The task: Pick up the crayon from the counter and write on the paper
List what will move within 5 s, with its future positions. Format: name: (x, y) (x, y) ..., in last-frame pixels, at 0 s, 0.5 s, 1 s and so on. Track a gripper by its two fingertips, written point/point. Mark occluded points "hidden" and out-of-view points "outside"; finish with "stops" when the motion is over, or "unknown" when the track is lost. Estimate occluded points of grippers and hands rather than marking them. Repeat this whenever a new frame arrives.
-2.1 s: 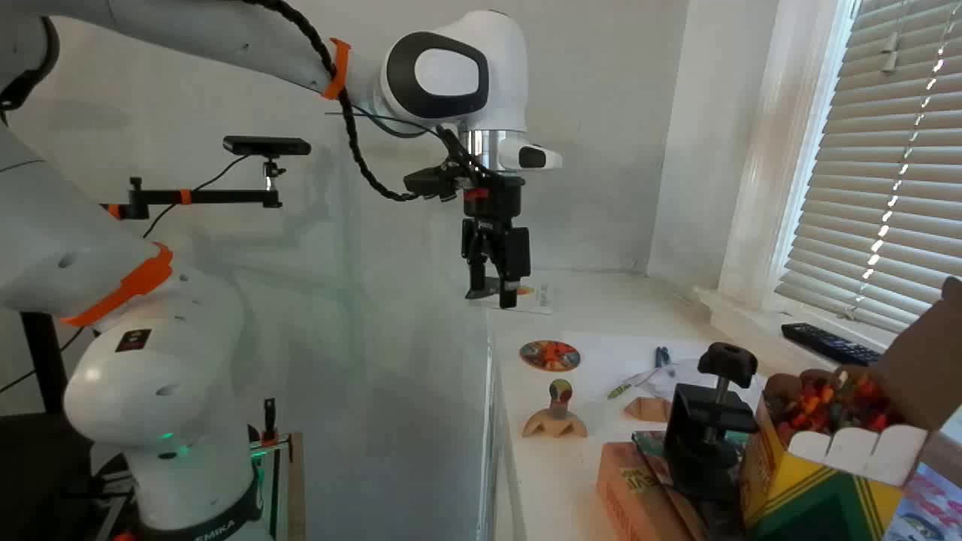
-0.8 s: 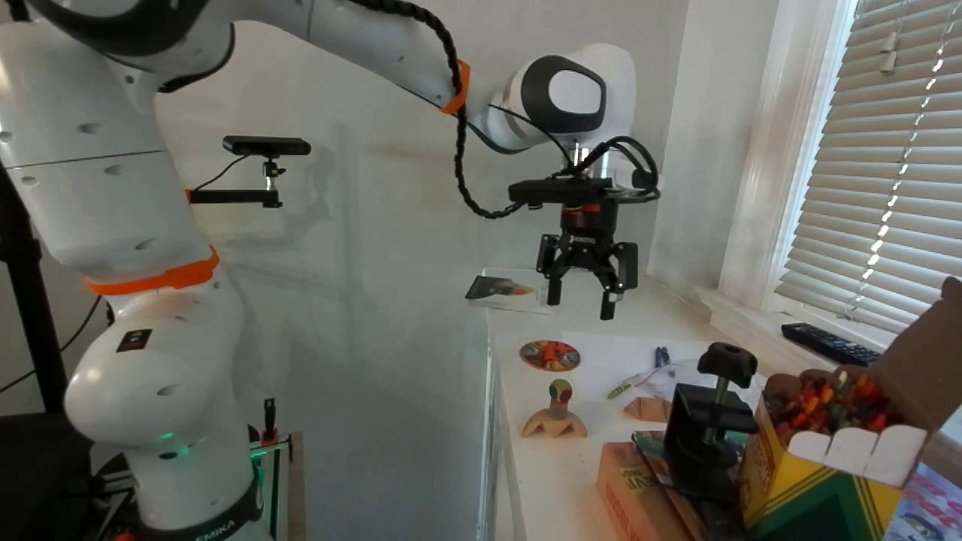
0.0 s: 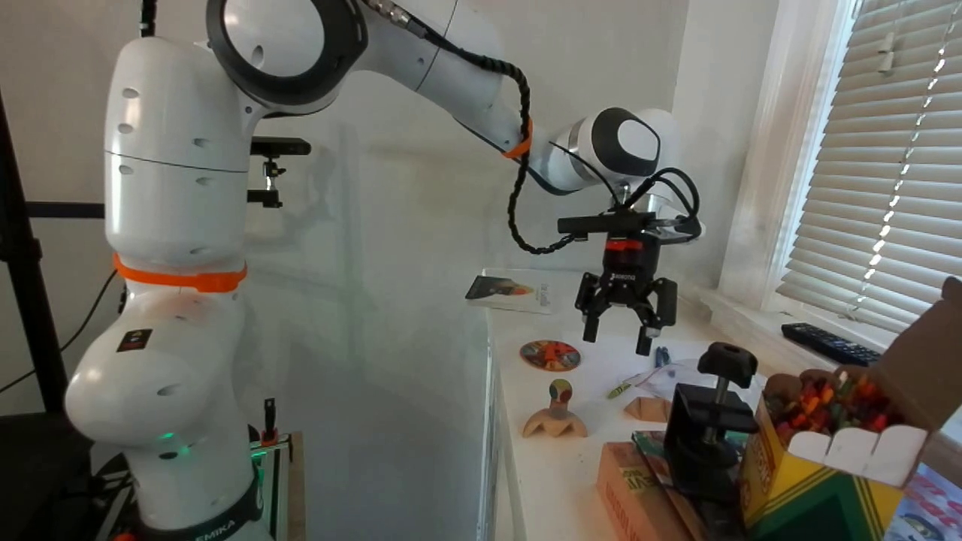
yellow-green crayon: (625, 386) (625, 386) (625, 386) (625, 386) (625, 386) (625, 386) (623, 386) (621, 385) (619, 385) (623, 355) (637, 317)
gripper: (641, 355)/(591, 343) (633, 359)/(584, 345) (646, 376)/(595, 357) (635, 380)/(586, 359) (630, 383)/(585, 358) (650, 391)/(603, 366) (642, 388)/(618, 375) (640, 387)/(622, 377) (633, 383)/(628, 381) (632, 351)/(628, 348) (654, 315)/(651, 313)

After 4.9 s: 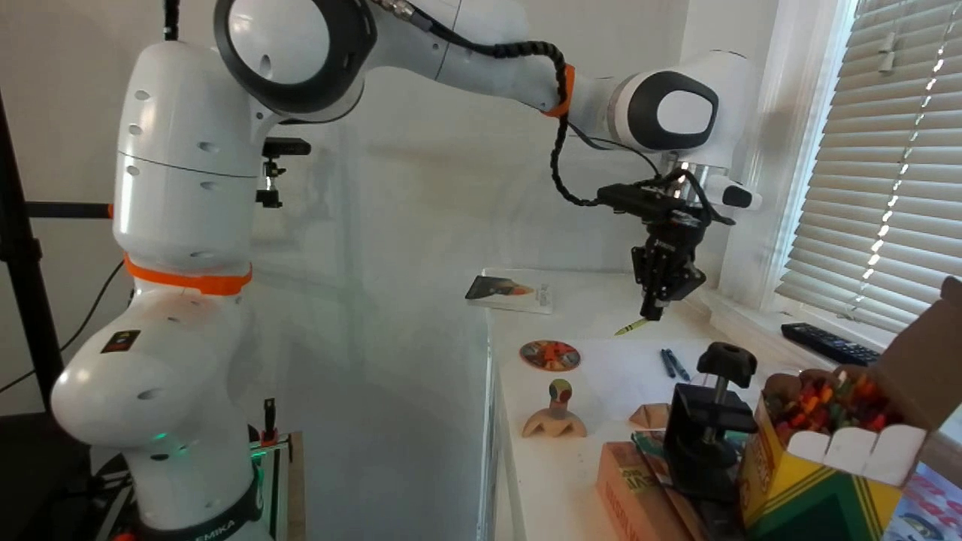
yellow-green crayon: (634, 325) (643, 295) (656, 293) (661, 298) (654, 319) (644, 337) (642, 347) (642, 351) (638, 347) (628, 338) (623, 337)
gripper: (651, 322)/(648, 319) (658, 286)/(655, 284) (672, 282)/(668, 280) (678, 279)/(675, 276) (666, 304)/(663, 302) (654, 321)/(650, 318) (651, 331)/(648, 328) (650, 337)/(646, 334) (646, 333)/(643, 330) (634, 323)/(631, 320) (627, 319)/(624, 317)

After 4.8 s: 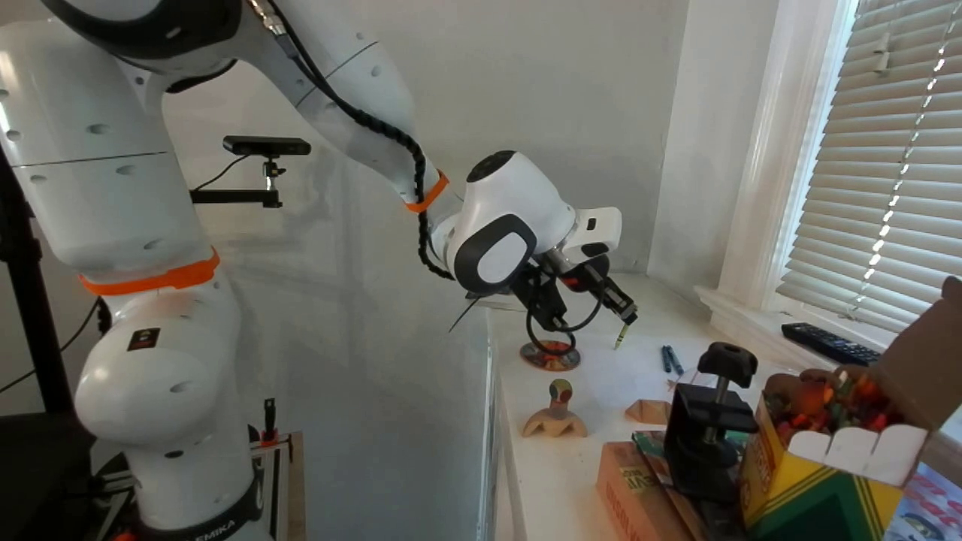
yellow-green crayon: (622, 334) (625, 341) (633, 351) (643, 356) (639, 347) (627, 339) (621, 341) (635, 359) (642, 362) (633, 352) (621, 340)
gripper: (629, 320)/(626, 317) (628, 324)/(625, 321) (643, 339)/(640, 336) (654, 346)/(651, 343) (649, 334)/(646, 331) (632, 322)/(629, 319) (630, 329)/(627, 326) (648, 348)/(645, 344) (656, 352)/(654, 349) (657, 343)/(654, 340) (631, 332)/(628, 329)

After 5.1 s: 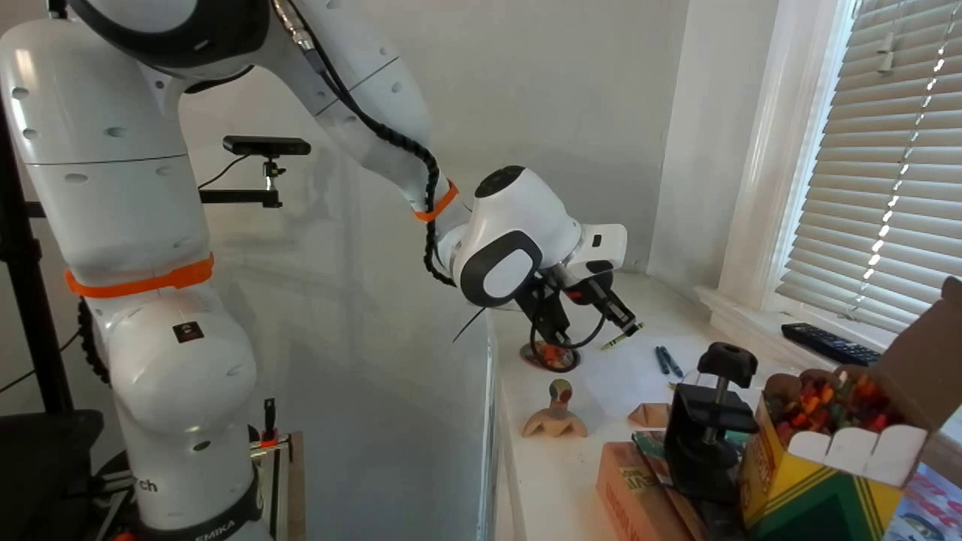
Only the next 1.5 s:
gripper: (629, 331)/(626, 328) (635, 347)/(632, 344) (634, 354)/(626, 347) (615, 325)/(594, 302)

